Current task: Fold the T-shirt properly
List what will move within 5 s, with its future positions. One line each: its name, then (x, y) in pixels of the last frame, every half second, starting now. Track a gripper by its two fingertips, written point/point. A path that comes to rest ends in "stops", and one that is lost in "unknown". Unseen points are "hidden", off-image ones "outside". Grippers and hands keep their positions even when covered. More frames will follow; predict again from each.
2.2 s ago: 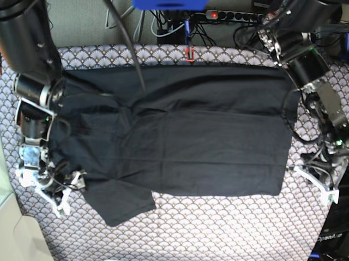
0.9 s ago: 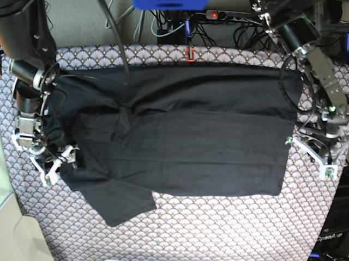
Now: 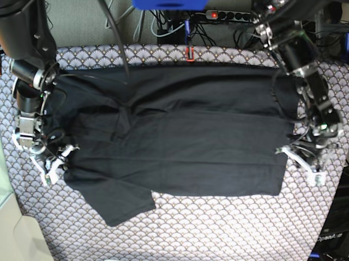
dark T-shirt: (166, 134) (166, 134) (166, 134) (166, 134) (166, 134) (166, 134) (166, 133) (166, 131) (165, 128) (165, 120) (164, 110)
robot's left gripper: (296, 166)/(296, 166) (295, 185)/(278, 188) (294, 180)/(278, 187) (285, 183)/(268, 188) (283, 174)/(267, 179) (277, 176)/(276, 176) (276, 176)/(276, 176) (279, 173)/(278, 174) (287, 189)/(287, 189) (289, 170)/(288, 170) (302, 142)/(301, 142)
robot's right gripper: (71, 167)/(70, 167) (72, 165)/(70, 166) (71, 165)/(70, 165) (71, 165)/(70, 165) (71, 164)/(70, 164) (71, 164)/(70, 164) (67, 159)/(65, 160) (67, 158)/(66, 158) (68, 156)/(66, 157) (52, 151)/(51, 152) (57, 121)/(55, 122)

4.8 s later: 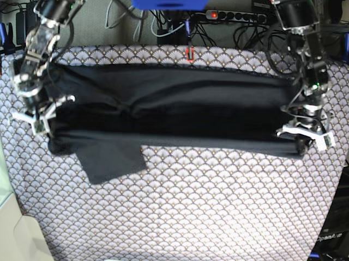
dark T-shirt: (165, 112) (164, 106) (163, 100) (162, 99) (162, 99) (161, 98) stops
robot's left gripper: (299, 153)/(298, 153) (302, 131)/(301, 131) (305, 124)/(304, 124) (303, 121)/(296, 123) (295, 104)/(275, 106) (285, 105)/(285, 105) (285, 105)/(285, 105) (285, 105)/(285, 105) (285, 105)/(285, 105) (291, 104)/(291, 104) (295, 99)/(295, 100)
robot's right gripper: (54, 134)/(52, 134) (60, 103)/(58, 104) (63, 79)/(61, 79) (68, 71)/(66, 71) (68, 71)/(66, 72) (60, 71)/(58, 71) (60, 70)/(58, 71) (53, 75)/(48, 75) (52, 73)/(35, 76) (65, 113)/(46, 117) (86, 139)/(69, 144)

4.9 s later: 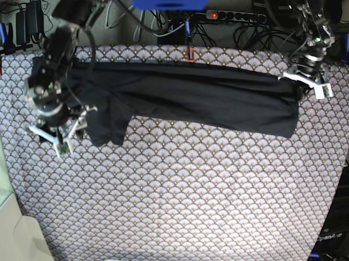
robot's right gripper: (82, 138)/(65, 144) (95, 134)/(80, 137) (95, 131)/(80, 132) (101, 125)/(89, 127) (98, 122)/(95, 122) (88, 122)/(86, 123) (74, 126)/(72, 127) (66, 103)/(64, 104) (52, 97)/(50, 97) (53, 97)/(50, 98) (66, 99)/(52, 106)

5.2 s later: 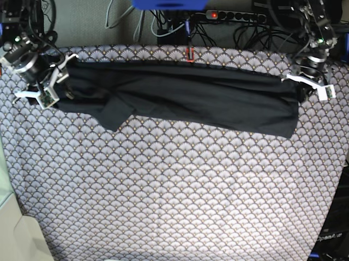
robot's left gripper: (299, 102)/(298, 102) (298, 103)/(298, 103) (299, 103)/(299, 103) (298, 106)/(298, 106) (297, 102)/(297, 103) (305, 103)/(304, 103) (324, 104)/(324, 104) (306, 130)/(306, 130) (272, 114)/(272, 114) (279, 113)/(279, 113) (285, 112)/(285, 112)
robot's right gripper: (73, 95)/(60, 105) (79, 99)/(68, 111) (84, 94)/(74, 105) (79, 103)/(75, 108) (63, 106)/(62, 107) (73, 85)/(72, 86) (65, 78)/(65, 78) (69, 76)/(68, 76) (69, 76)/(68, 77) (62, 79)/(61, 80) (66, 62)/(65, 63)

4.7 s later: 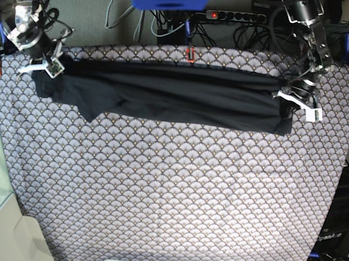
robot's left gripper: (284, 112)/(284, 112) (285, 111)/(285, 111) (286, 110)/(286, 110) (286, 110)/(286, 110) (287, 110)/(287, 110) (288, 109)/(288, 109) (287, 110)/(287, 110) (312, 113)/(308, 114) (303, 114)/(287, 115) (296, 109)/(282, 112) (287, 109)/(284, 109)
robot's right gripper: (63, 71)/(62, 72) (67, 60)/(66, 61) (45, 78)/(39, 81) (41, 70)/(33, 75) (7, 92)/outside (31, 95)/(30, 96) (61, 84)/(60, 84) stops

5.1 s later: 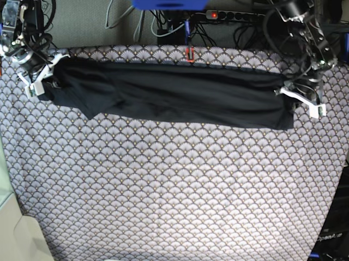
dark T-shirt: (162, 92) (155, 93) (148, 93) (141, 93) (134, 94) (132, 92) (130, 91) stops
robot's left gripper: (287, 107)/(284, 107) (261, 129)/(258, 129) (186, 113)/(183, 111) (161, 112)/(158, 109) (144, 108)/(142, 105) (143, 117)/(128, 100) (172, 107)/(172, 107) (173, 98)/(173, 98) stops
robot's right gripper: (63, 84)/(62, 84) (63, 84)/(62, 84) (64, 84)/(64, 84) (64, 84)/(64, 84) (65, 84)/(64, 84) (64, 84)/(64, 84) (63, 84)/(62, 85) (43, 94)/(43, 95) (13, 98)/(8, 100) (15, 98)/(9, 99) (17, 92)/(11, 93)

